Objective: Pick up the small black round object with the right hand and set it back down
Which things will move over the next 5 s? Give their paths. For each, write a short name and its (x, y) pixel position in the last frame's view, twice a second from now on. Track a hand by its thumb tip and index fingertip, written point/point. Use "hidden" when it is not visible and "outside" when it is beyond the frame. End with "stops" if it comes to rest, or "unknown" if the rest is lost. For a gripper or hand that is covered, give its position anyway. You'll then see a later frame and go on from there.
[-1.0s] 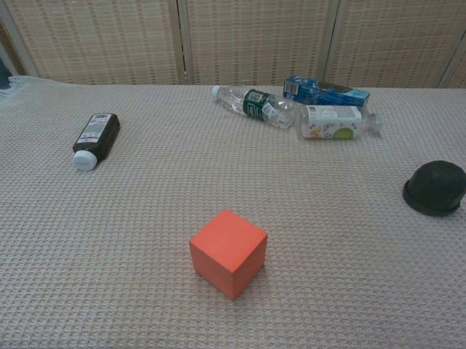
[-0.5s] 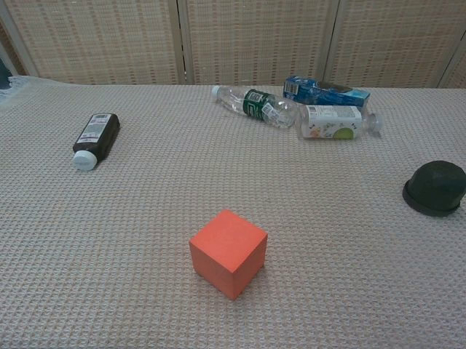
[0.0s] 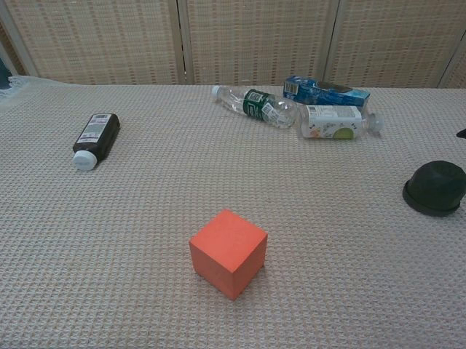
black dice cup cover: (436, 185) (436, 185) (436, 186) (435, 187) (435, 187) (422, 143) (430, 131) (435, 131) (418, 93) (449, 84) (404, 103)
black round dice tray: (431, 197) (431, 197) (431, 198) (430, 199) (430, 200) (412, 155) (419, 144) (425, 144) (399, 107) (436, 97) (389, 116)
five-fingered robot hand: (465, 196)/(457, 135) (457, 200)/(412, 148) (450, 204)/(398, 163) (449, 206)/(400, 175) (438, 207)/(403, 182) (425, 163)/(392, 130) (435, 152)/(400, 118) (442, 149)/(405, 119) (405, 106)/(384, 78) (444, 106)/(422, 70) (398, 116)/(376, 89)

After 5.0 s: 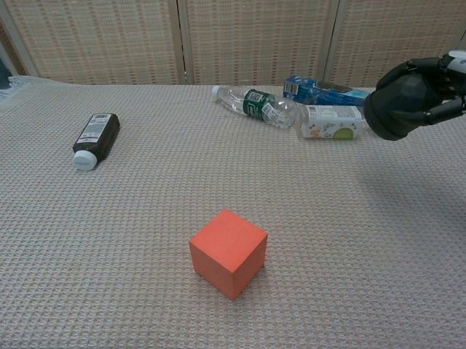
black dice cup cover: (404, 103) (411, 114) (442, 111) (416, 155) (422, 180) (431, 191) (433, 189) (429, 198) (429, 196) (435, 169) (465, 188)
black round dice tray: (389, 116) (395, 129) (434, 122) (403, 169) (413, 196) (422, 208) (422, 208) (422, 209) (422, 208) (421, 203) (421, 203)
small white die: hidden hidden hidden hidden hidden hidden (443, 216) hidden hidden (439, 206) (439, 206)
five-fingered robot hand: (398, 116)/(376, 89) (404, 119)/(381, 97) (449, 134)/(413, 100) (414, 167)/(383, 145) (427, 193)/(388, 173) (445, 205)/(398, 183) (443, 207)/(393, 158) (441, 209)/(396, 157) (449, 201)/(408, 174) (464, 173)/(421, 144) (465, 193)/(465, 154)

